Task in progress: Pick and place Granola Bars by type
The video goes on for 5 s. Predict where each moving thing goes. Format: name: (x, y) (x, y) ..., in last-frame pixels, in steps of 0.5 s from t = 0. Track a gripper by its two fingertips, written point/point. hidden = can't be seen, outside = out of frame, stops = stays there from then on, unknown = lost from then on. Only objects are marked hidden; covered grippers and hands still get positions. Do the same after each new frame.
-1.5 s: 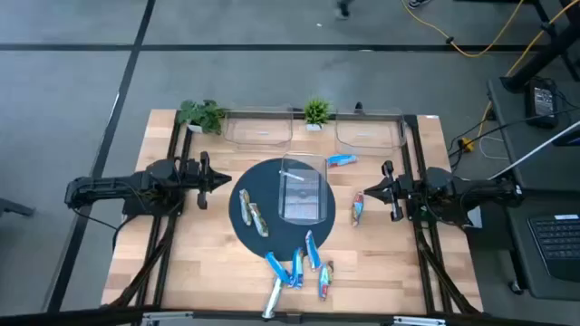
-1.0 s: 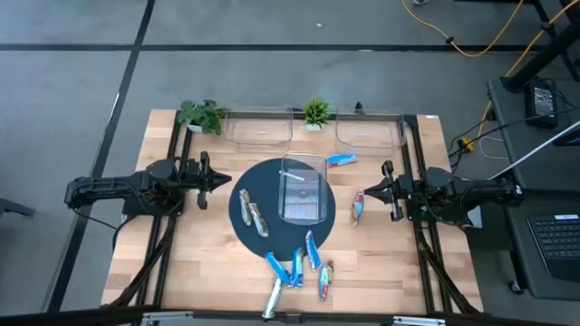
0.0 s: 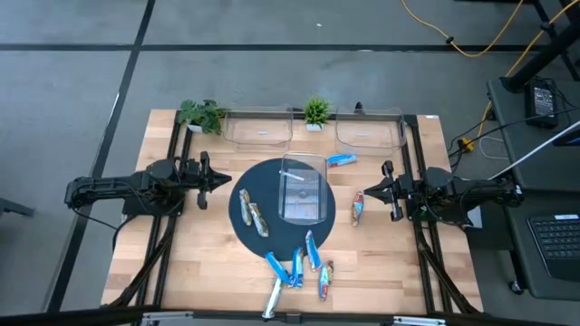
robot's right gripper: (364, 193)/(364, 191) (364, 193)/(364, 191) (364, 193)/(364, 191) (364, 193)/(364, 191) (364, 193)/(364, 191) (364, 193)/(364, 191) (364, 189)/(364, 187) (378, 159)/(379, 157) (370, 150)/(371, 149) (356, 162)/(358, 153) (347, 168)/(345, 151)

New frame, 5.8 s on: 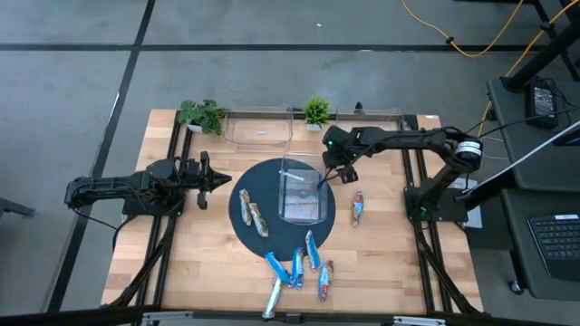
blue granola bar: hidden hidden hidden hidden hidden (346, 155) hidden hidden (383, 106) (378, 119) (372, 132)
robot's right gripper: (336, 170)/(332, 156) (333, 168)/(329, 154) (335, 168)/(332, 158) (337, 166)/(336, 161) (331, 157)/(331, 155) (337, 156)/(337, 154) (347, 136)/(347, 133) (378, 94)/(380, 91) (379, 100)/(380, 98) (369, 118)/(370, 116) (365, 128)/(366, 126)

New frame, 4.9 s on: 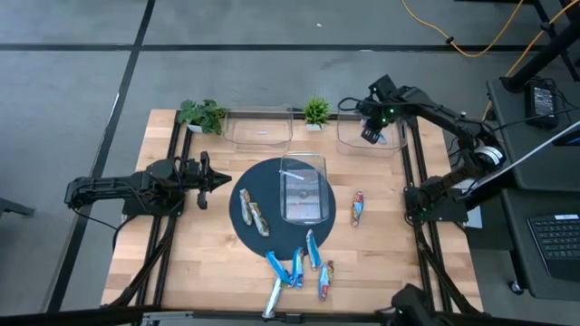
blue granola bar: (373, 132) (364, 133) (355, 133) stops
robot's right gripper: (366, 128)/(367, 126) (364, 125)/(366, 120) (364, 136)/(366, 129) (376, 165)/(375, 157) (371, 169)/(369, 161) (367, 178)/(362, 161) (368, 197)/(362, 181) (363, 204)/(357, 189) (361, 205)/(354, 191) (360, 204)/(355, 193) (355, 198)/(353, 194)

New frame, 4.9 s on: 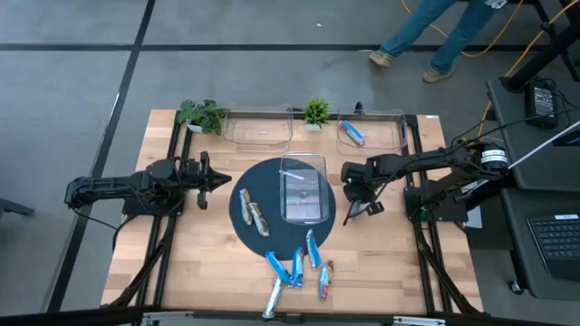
blue granola bar with red logo: (356, 207) (349, 195) (362, 168) (381, 119) (383, 104) (376, 102) (372, 110) (370, 128) (370, 134) stops
robot's right gripper: (357, 200)/(355, 195) (350, 188)/(350, 185) (369, 162)/(369, 160) (390, 116)/(391, 113) (396, 101)/(398, 99) (389, 101)/(390, 100) (382, 109)/(383, 107) (378, 129)/(380, 128) (377, 130)/(379, 129) (369, 120)/(373, 115) (362, 143)/(364, 136)

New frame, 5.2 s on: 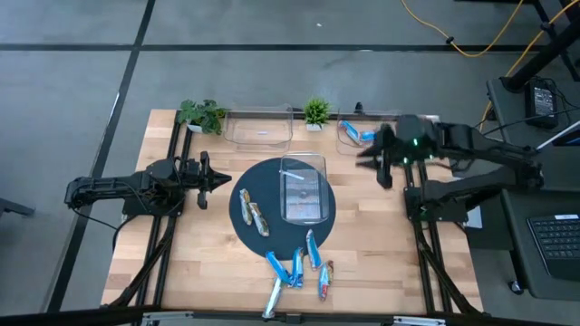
blue granola bar with red logo: (325, 280) (325, 280) (325, 280) (325, 280) (325, 280) (325, 280) (325, 280) (325, 279) (325, 277) (321, 270) (318, 263)
robot's right gripper: (356, 166)/(357, 158) (354, 210)/(352, 201) (364, 242)/(358, 233) (346, 259)/(339, 252) (328, 278)/(319, 262) (330, 302)/(318, 281) (327, 301)/(315, 283) (325, 297)/(317, 284) (322, 291)/(321, 289) (318, 282)/(318, 282) (322, 266)/(322, 265)

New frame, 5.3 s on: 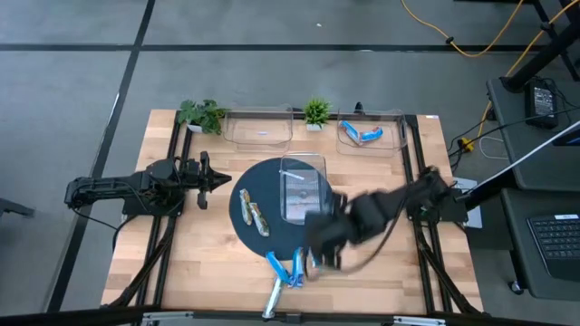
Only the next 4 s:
blue granola bar with red logo: (316, 259) (343, 205) (370, 150) (397, 96) (400, 117) (388, 122) (382, 132) (379, 137) (377, 139)
robot's right gripper: (320, 230)/(320, 229) (324, 166)/(325, 165) (341, 113)/(342, 112) (386, 91)/(387, 90) (383, 113)/(383, 112) (374, 119)/(374, 118) (369, 130)/(370, 129) (367, 137)/(368, 136) (365, 138)/(366, 136)

